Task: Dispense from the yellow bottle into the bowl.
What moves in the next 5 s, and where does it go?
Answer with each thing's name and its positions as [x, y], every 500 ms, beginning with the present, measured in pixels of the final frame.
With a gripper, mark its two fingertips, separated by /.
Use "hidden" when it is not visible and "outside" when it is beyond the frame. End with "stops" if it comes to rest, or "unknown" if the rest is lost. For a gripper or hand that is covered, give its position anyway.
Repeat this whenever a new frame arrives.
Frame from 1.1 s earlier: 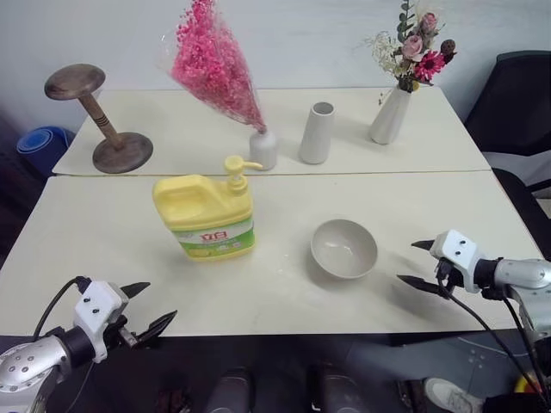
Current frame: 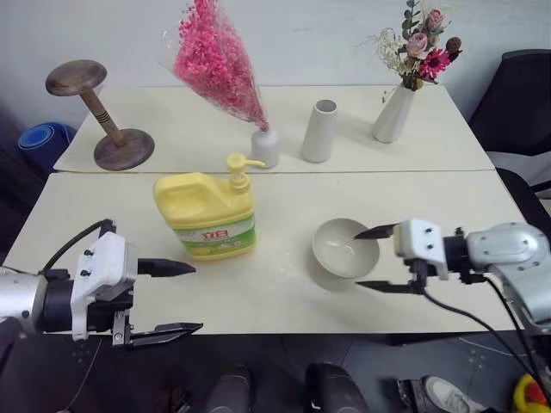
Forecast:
light grey bowl: [344, 249] [344, 248] [339, 235] [309, 194] [274, 165] [262, 164] [266, 167] [273, 169] [272, 170] [272, 172] [270, 176]
left gripper: [196, 270]/[203, 325] [210, 249]/[214, 304] [206, 217]/[212, 272] [177, 120]/[190, 168] [190, 128]/[191, 132] [220, 142]/[220, 145] [224, 141]/[224, 144] [228, 147]/[228, 152] [224, 152]/[224, 157] [222, 154]/[222, 157] [222, 163]/[222, 167]
right gripper: [354, 237]/[355, 283] [337, 262]/[335, 283] [331, 259]/[328, 266] [313, 218]/[309, 228] [287, 188]/[285, 201] [279, 187]/[278, 200] [285, 190]/[285, 203] [294, 194]/[294, 206] [294, 195]/[294, 208] [294, 196]/[294, 209] [290, 200]/[292, 213]

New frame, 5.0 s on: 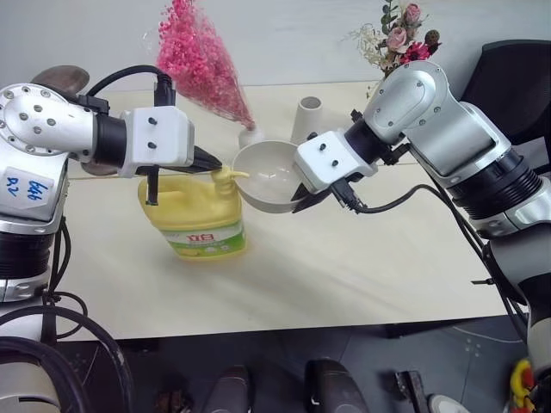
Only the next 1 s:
light grey bowl: [270, 176] [298, 196] [329, 221]
left gripper: [222, 163]/[222, 167] [197, 193]/[199, 217] [160, 233]/[167, 284]
right gripper: [290, 200]/[292, 213] [306, 218]/[310, 236] [324, 239]/[331, 266]

